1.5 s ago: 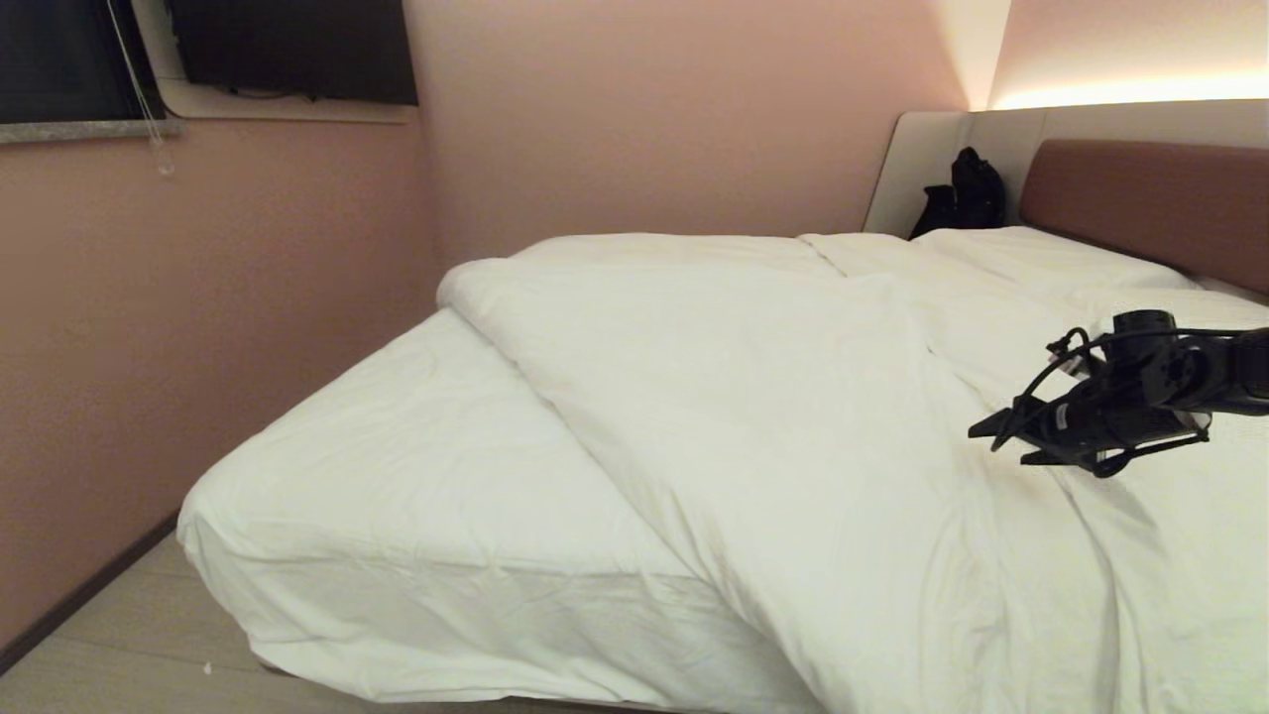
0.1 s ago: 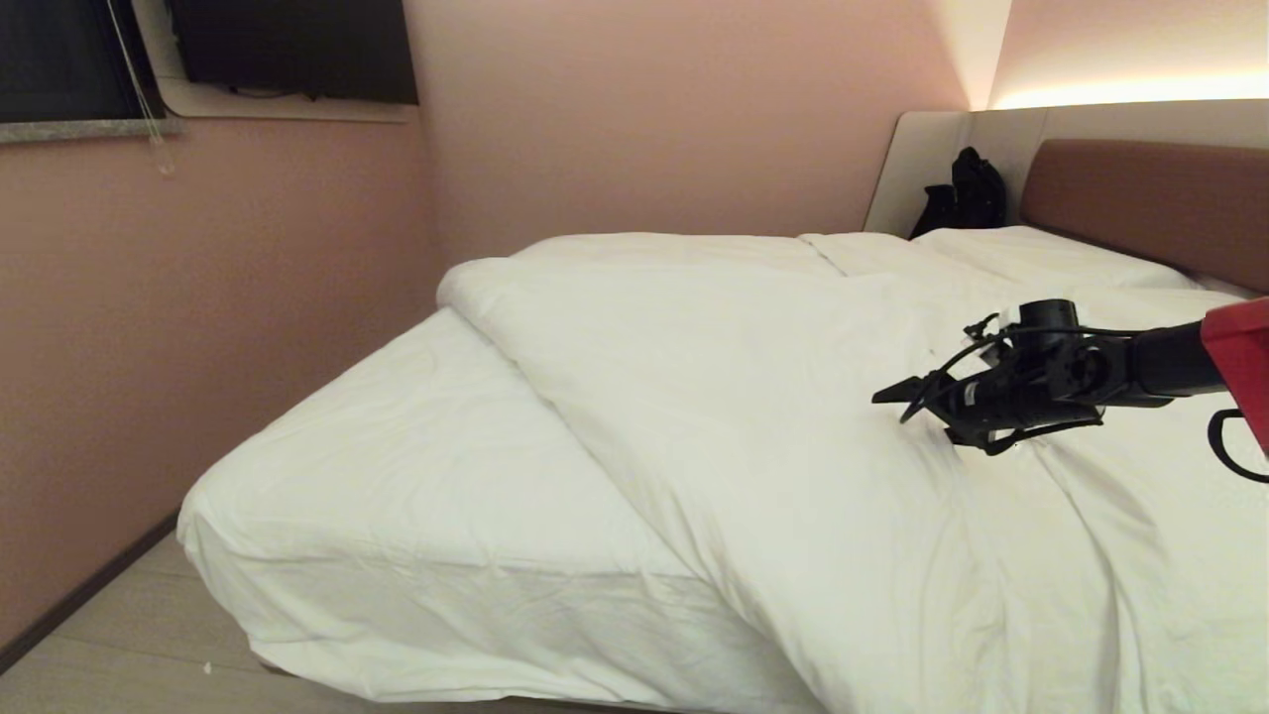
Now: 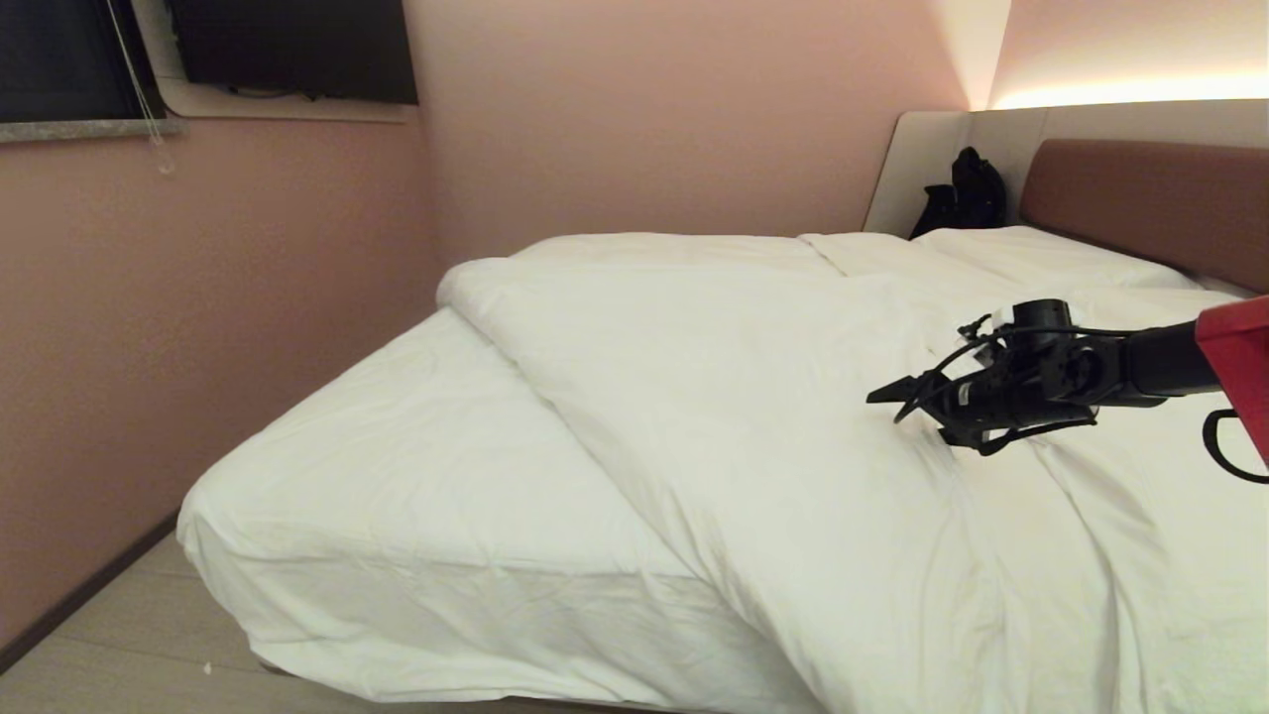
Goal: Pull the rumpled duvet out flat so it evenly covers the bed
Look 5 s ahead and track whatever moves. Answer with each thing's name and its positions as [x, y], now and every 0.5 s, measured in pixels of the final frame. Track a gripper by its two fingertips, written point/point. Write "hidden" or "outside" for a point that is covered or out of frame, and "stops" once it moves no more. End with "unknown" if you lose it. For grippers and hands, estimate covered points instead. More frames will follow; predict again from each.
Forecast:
robot's right gripper: [867, 400]/[915, 436] [865, 411]/[900, 437] [876, 427]/[876, 427] [877, 426]/[877, 426] [855, 421]/[856, 421] [821, 425]/[822, 425] [785, 438]/[785, 438] [750, 462]/[750, 462] [717, 496]/[717, 496] [686, 534]/[686, 534] [672, 561]/[673, 561]

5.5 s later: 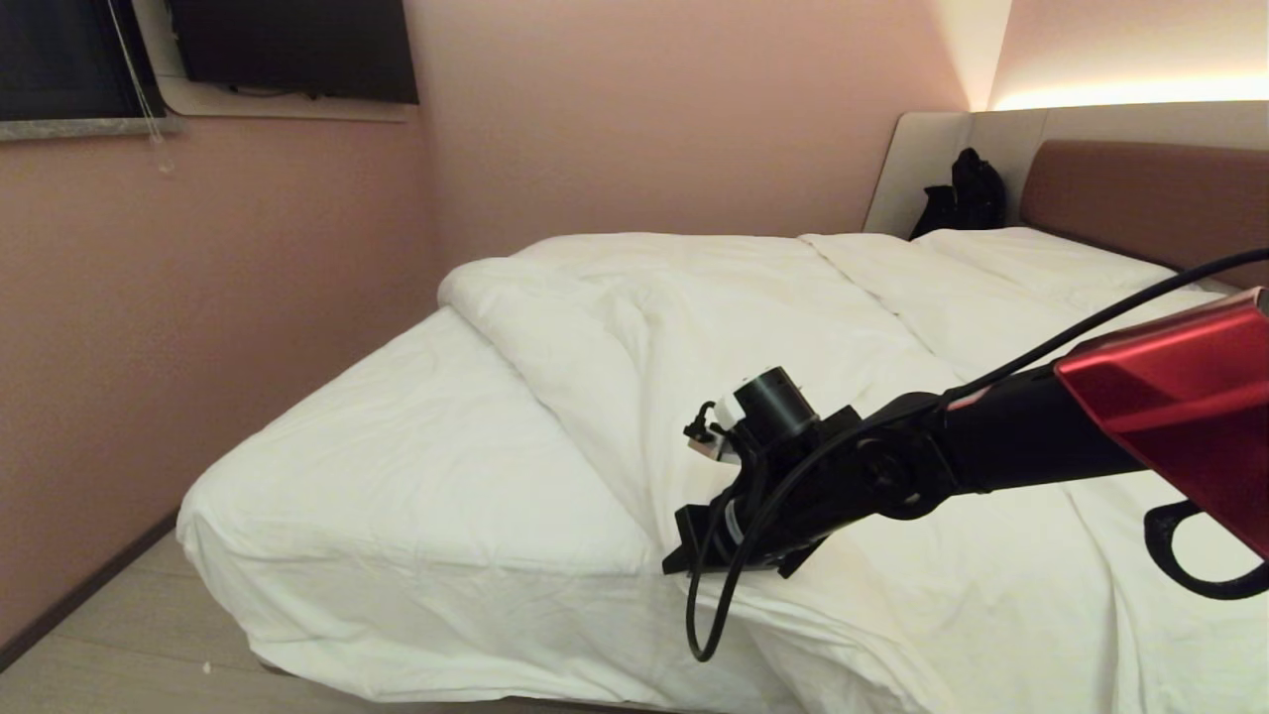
robot's right gripper: [661, 579]/[661, 579] [655, 580]/[672, 579] [637, 571]/[694, 567] [640, 526]/[713, 528] [709, 445]/[785, 464] [761, 360]/[828, 395] [802, 344]/[827, 362] [828, 344]/[828, 344] [824, 365]/[824, 365] stops

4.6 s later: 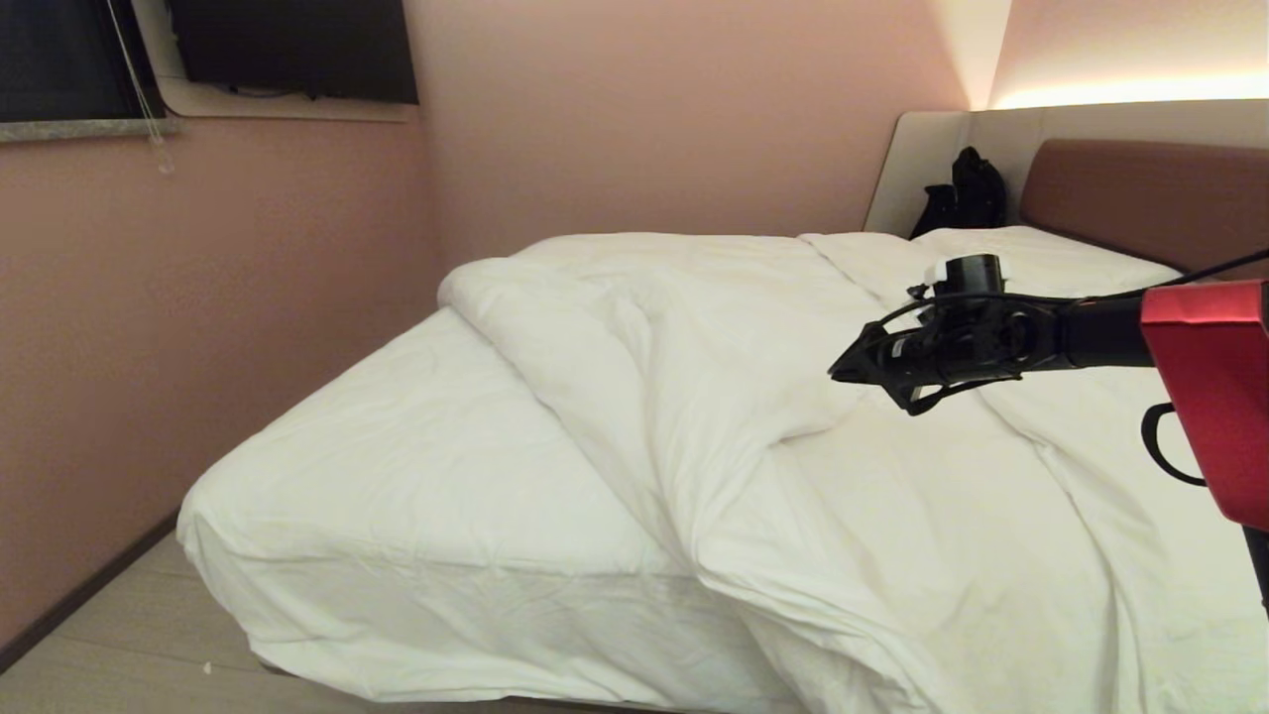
robot's right gripper: [829, 372]/[829, 372] [833, 370]/[833, 371] [833, 375]/[834, 375] [829, 386]/[833, 390] [820, 386]/[847, 416] [812, 394]/[849, 432] [806, 396]/[845, 438] [800, 390]/[839, 432] [787, 388]/[827, 429] [787, 394]/[817, 425] [802, 410]/[802, 411]

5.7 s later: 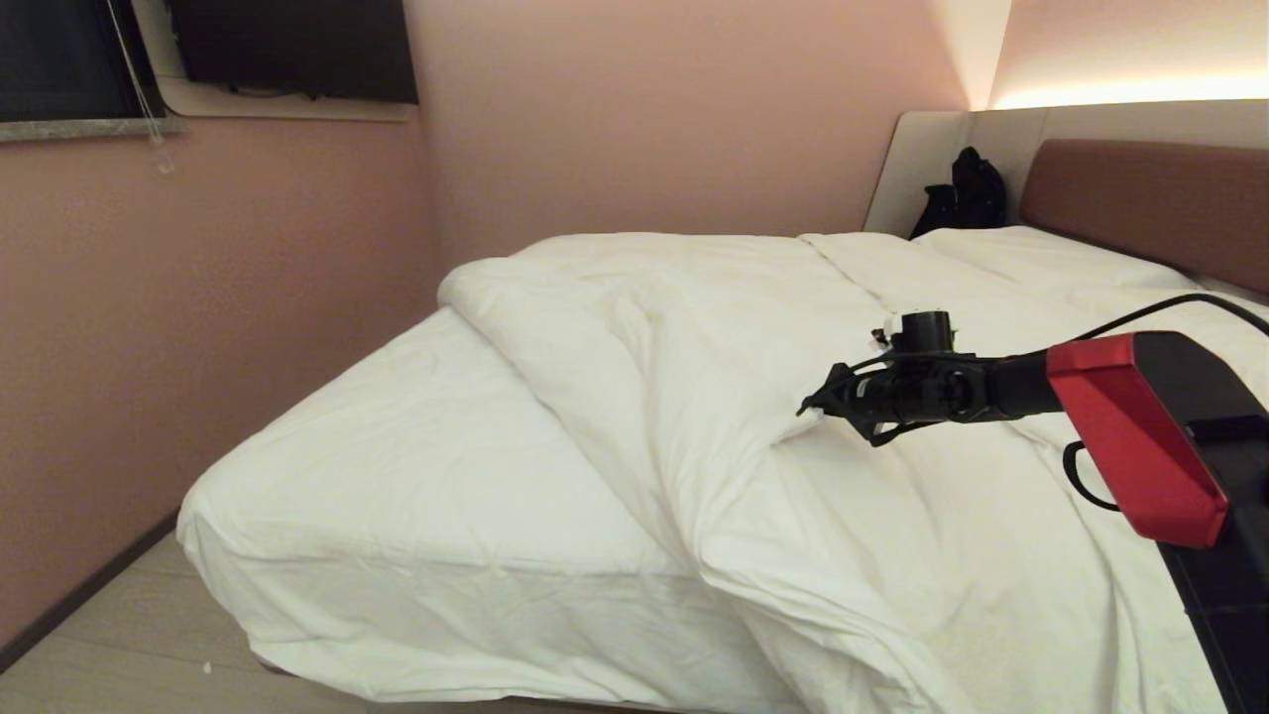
robot's right gripper: [802, 404]/[802, 404] [777, 385]/[777, 385] [721, 379]/[722, 379] [668, 386]/[668, 387] [617, 402]/[617, 402] [583, 425]/[584, 425] [660, 367]/[660, 368] [750, 346]/[750, 346] [788, 373]/[797, 381] [787, 385]/[821, 417] [761, 397]/[806, 433]

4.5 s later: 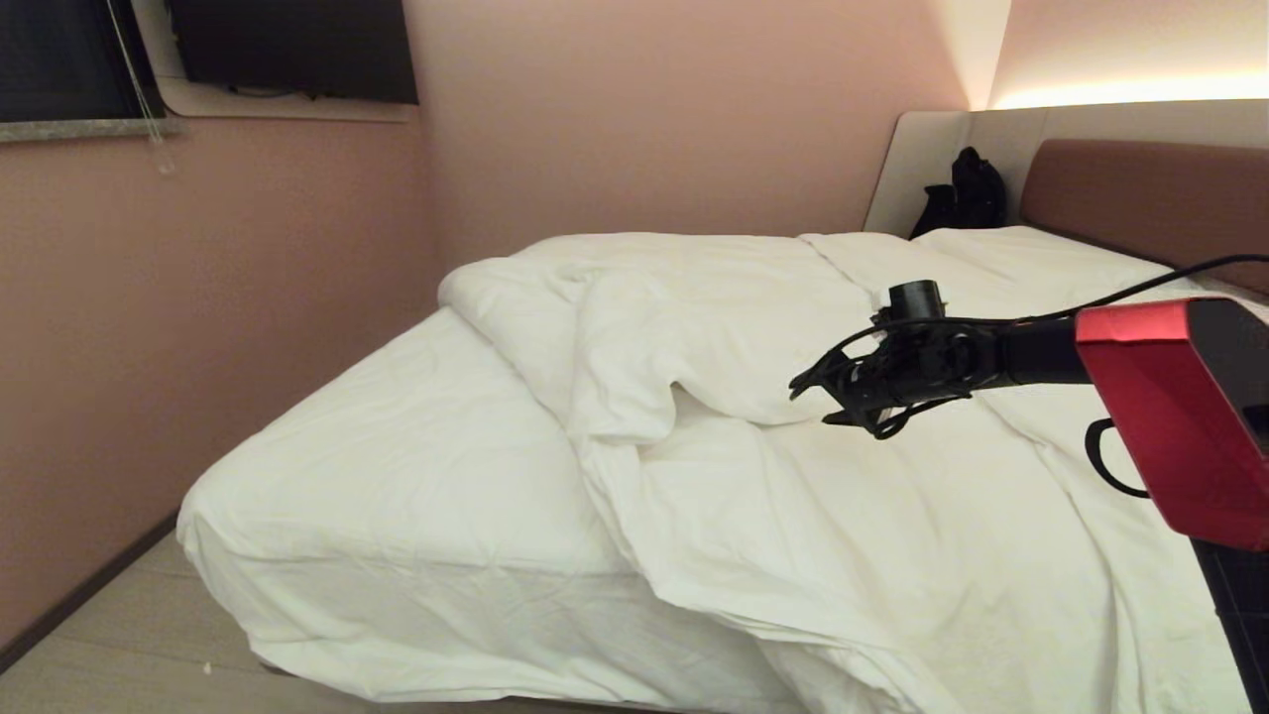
robot's right gripper: [788, 384]/[820, 415] [764, 396]/[808, 433] [745, 393]/[791, 429] [742, 389]/[788, 424] [743, 378]/[788, 414] [737, 384]/[783, 418] [727, 400]/[776, 430] [741, 405]/[766, 420] [756, 403]/[756, 403] [748, 376]/[748, 376] [677, 357]/[677, 357]

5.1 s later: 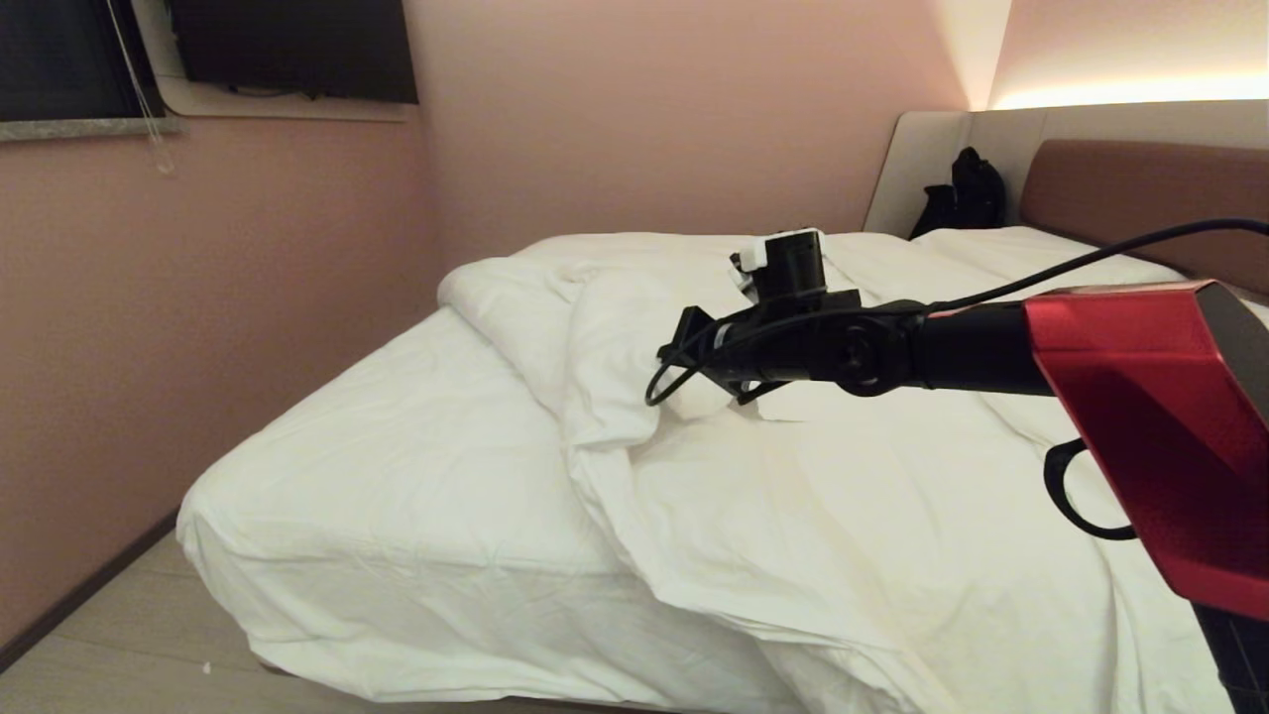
robot's right gripper: [658, 356]/[658, 356] [630, 358]/[631, 358] [677, 345]/[677, 345] [739, 353]/[739, 353] [747, 366]/[747, 366] [738, 361]/[759, 363] [721, 355]/[769, 360] [707, 378]/[765, 381] [702, 404]/[761, 404] [718, 410]/[746, 409] [737, 394]/[737, 394]

